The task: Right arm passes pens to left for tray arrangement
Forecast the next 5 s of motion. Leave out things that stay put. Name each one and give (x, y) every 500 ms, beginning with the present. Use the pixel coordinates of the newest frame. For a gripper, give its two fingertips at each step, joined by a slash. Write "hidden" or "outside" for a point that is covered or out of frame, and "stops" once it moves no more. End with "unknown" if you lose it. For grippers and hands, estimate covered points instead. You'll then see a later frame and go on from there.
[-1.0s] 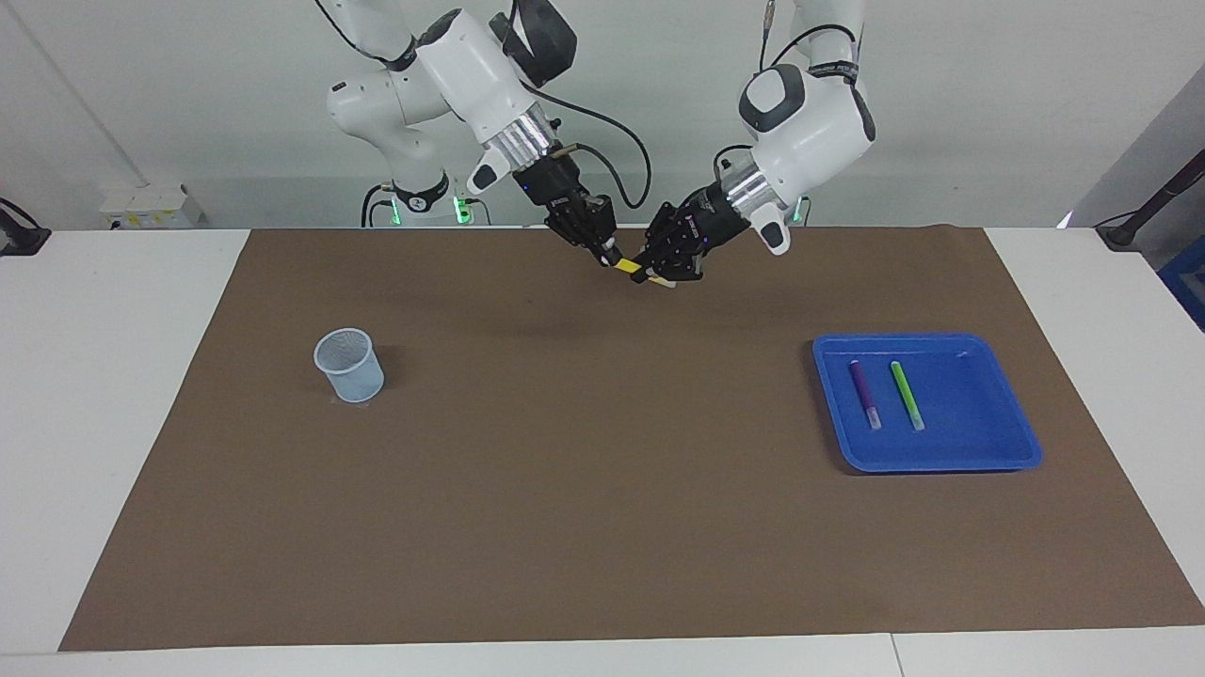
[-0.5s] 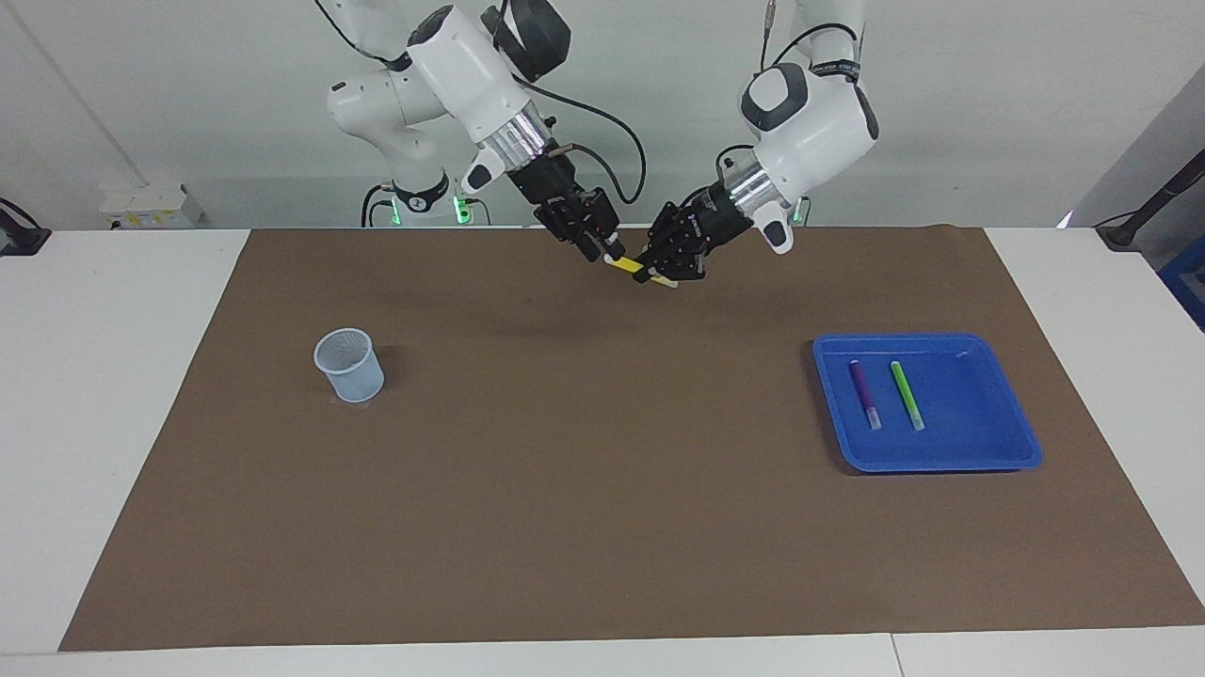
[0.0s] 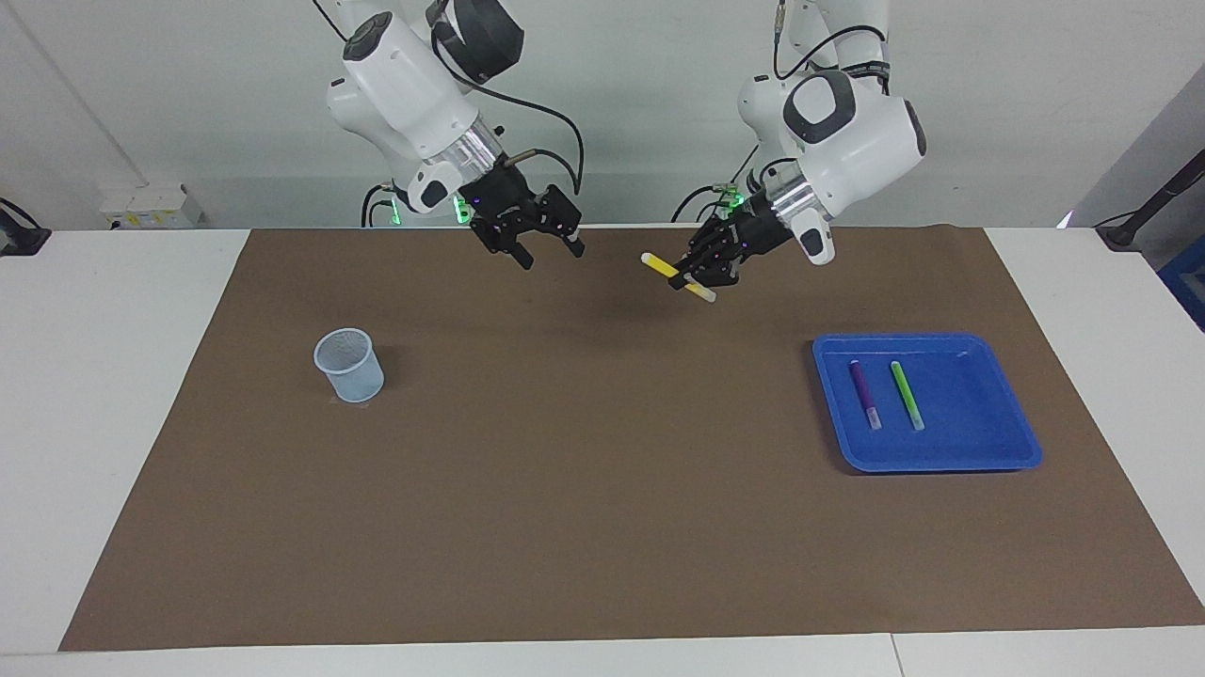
yellow pen: (678, 276) (754, 269) (843, 273) (890, 302) (919, 337) (935, 373) (942, 386) stops
robot's left gripper: (675, 285)/(674, 277) (743, 272)/(747, 268) (833, 275)/(842, 274) (894, 302)/(904, 302) (910, 341)/(920, 341) (927, 375)/(937, 375) (938, 390)/(949, 389) (926, 389)/(973, 387) (953, 372)/(1004, 369) (941, 340)/(995, 333) (935, 314)/(992, 306)
robot's right gripper: (530, 267)/(578, 255) (473, 265)/(530, 254) (391, 275)/(454, 261) (381, 291)/(445, 277) (351, 294)/(416, 282) (348, 292)/(413, 281) (339, 292)/(404, 283) (336, 292)/(402, 283) (334, 292)/(400, 283) (323, 289)/(390, 281) (284, 287)/(351, 283)

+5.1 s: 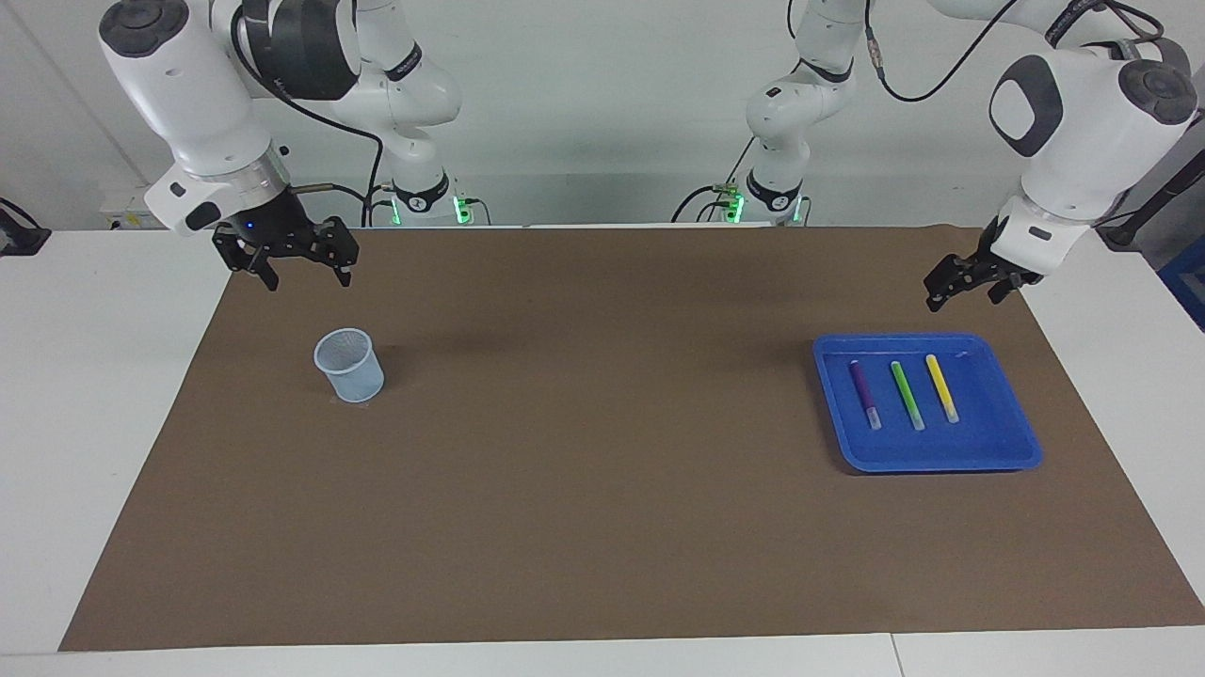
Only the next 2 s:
robot's left gripper: (935, 309)/(992, 301) (933, 258)/(993, 250) (931, 240)/(992, 233) (920, 246)/(982, 240) (920, 246)/(981, 241)

